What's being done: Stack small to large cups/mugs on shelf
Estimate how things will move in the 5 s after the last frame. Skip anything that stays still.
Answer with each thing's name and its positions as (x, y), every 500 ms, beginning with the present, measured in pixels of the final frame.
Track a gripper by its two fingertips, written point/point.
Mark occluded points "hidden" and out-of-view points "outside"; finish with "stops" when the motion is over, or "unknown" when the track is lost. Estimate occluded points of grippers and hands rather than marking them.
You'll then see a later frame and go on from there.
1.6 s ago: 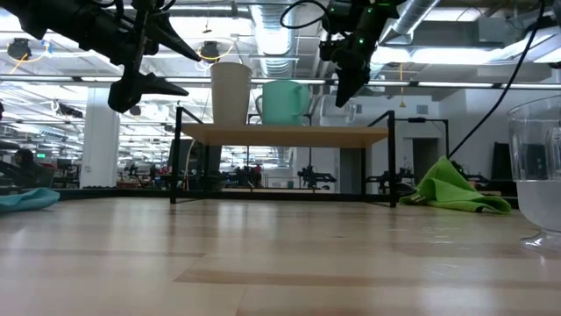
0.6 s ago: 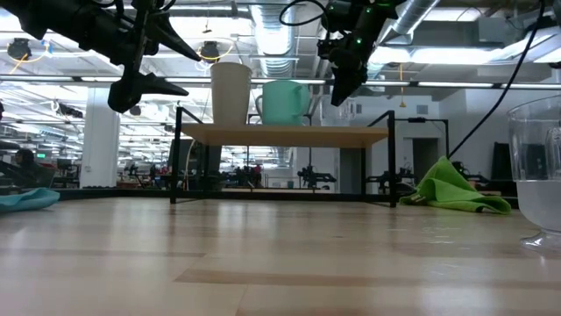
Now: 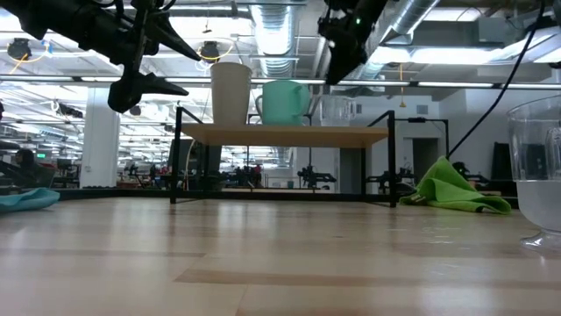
robot's right gripper: (327, 85)/(331, 87) (349, 25)/(352, 32) outside outside outside outside outside outside outside outside outside

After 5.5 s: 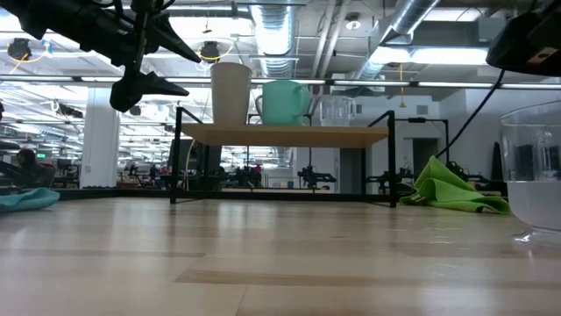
clear footed glass mug: (548, 173) (486, 88) (424, 4) hidden hidden (364, 58) (355, 78) (346, 101) (344, 105) stops
robot's right gripper: outside outside outside outside outside outside (347, 79)/(347, 79) (336, 93)/(336, 93) (335, 93)/(335, 93) (333, 93)/(336, 95) (327, 93)/(336, 96)

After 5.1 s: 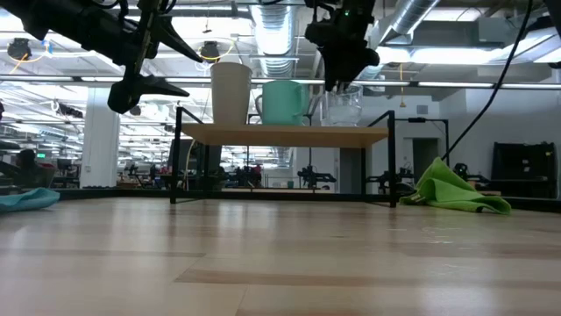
robot's left gripper: (189, 94)/(201, 64) (197, 78)/(206, 46) (198, 1)/outside outside (183, 7)/outside (173, 48)/(170, 14) (161, 86)/(161, 54) (157, 89)/(156, 55) (154, 66)/(135, 33) (147, 85)/(130, 54) (143, 88)/(126, 59)
robot's right gripper: (327, 92)/(338, 96) (327, 39)/(338, 46) outside outside outside outside/(467, 9) (468, 5)/(461, 34) (467, 22)/(455, 48) (475, 20)/(450, 45) (468, 45)/(444, 66) (468, 50)/(444, 70)

